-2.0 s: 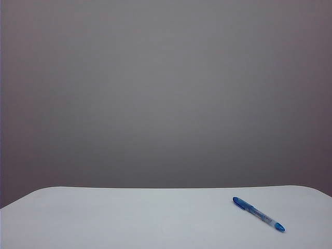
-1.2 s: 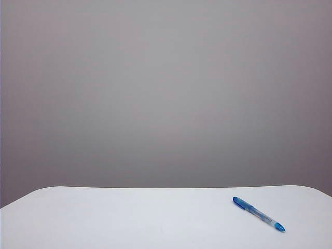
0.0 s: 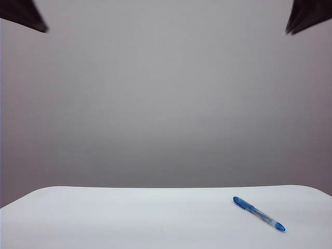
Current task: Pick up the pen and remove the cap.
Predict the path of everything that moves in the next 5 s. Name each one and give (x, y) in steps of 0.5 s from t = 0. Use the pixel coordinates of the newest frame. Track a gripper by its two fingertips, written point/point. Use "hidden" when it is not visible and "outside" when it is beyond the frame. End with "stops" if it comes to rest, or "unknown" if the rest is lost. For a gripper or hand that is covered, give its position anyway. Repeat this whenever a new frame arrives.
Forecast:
blue pen: (259, 214) (259, 214) (259, 214) (259, 214) (259, 214) (245, 190) (224, 151) (201, 40) (194, 2) (185, 1) (184, 1)
clear and blue pen cap: (242, 203) (242, 203) (242, 203) (242, 203) (241, 203) (227, 181) (205, 145) (186, 29) hidden hidden hidden
robot's left gripper: (48, 31)/(49, 31) (112, 90)/(115, 90) (117, 106)/(120, 106) (113, 106)/(117, 106) (113, 106)/(117, 106) (113, 106)/(117, 106) (114, 98)/(136, 95) (151, 31)/(161, 1) outside outside outside
robot's right gripper: (284, 33)/(288, 34) (263, 110)/(274, 112) (236, 179)/(262, 182) (244, 204)/(271, 202) (249, 213)/(265, 210) (249, 214)/(251, 214) (218, 151)/(220, 151) (194, 27)/(195, 28) outside outside outside

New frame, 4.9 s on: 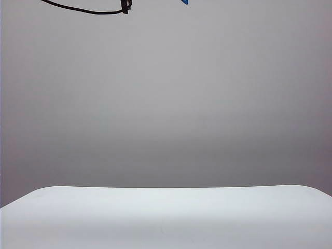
blue pen: (184, 1) (185, 1) (183, 1) (181, 2) (182, 15) (194, 38) (210, 55) (245, 146) (262, 187) (262, 224) (261, 234)
clear and blue pen cap: hidden hidden hidden hidden hidden hidden (119, 20) (76, 117) (54, 218) (61, 215) (63, 211)
robot's left gripper: outside outside outside outside outside outside (125, 25)/(126, 22) (74, 136)/(77, 136) (52, 239)/(55, 239) (70, 227)/(73, 227) (65, 226)/(101, 223)
robot's right gripper: outside outside outside outside (162, 8)/(163, 11) (176, 35)/(177, 37) (203, 68)/(204, 69) (241, 160)/(243, 160) (260, 202)/(262, 202) (267, 232)/(274, 232) (260, 233)/(279, 231)

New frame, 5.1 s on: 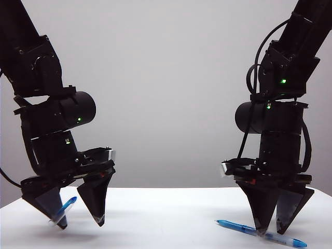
clear and blue pen cap: (63, 211) (89, 215) (89, 218) stops
robot's left gripper: (65, 226)/(100, 224) (63, 204)/(90, 225) (81, 181)/(112, 193) (47, 49)/(82, 49) outside outside outside outside outside outside outside
robot's right gripper: (260, 233)/(279, 231) (259, 232)/(278, 231) (260, 216)/(280, 214) (236, 62)/(254, 71) outside outside outside outside outside outside outside

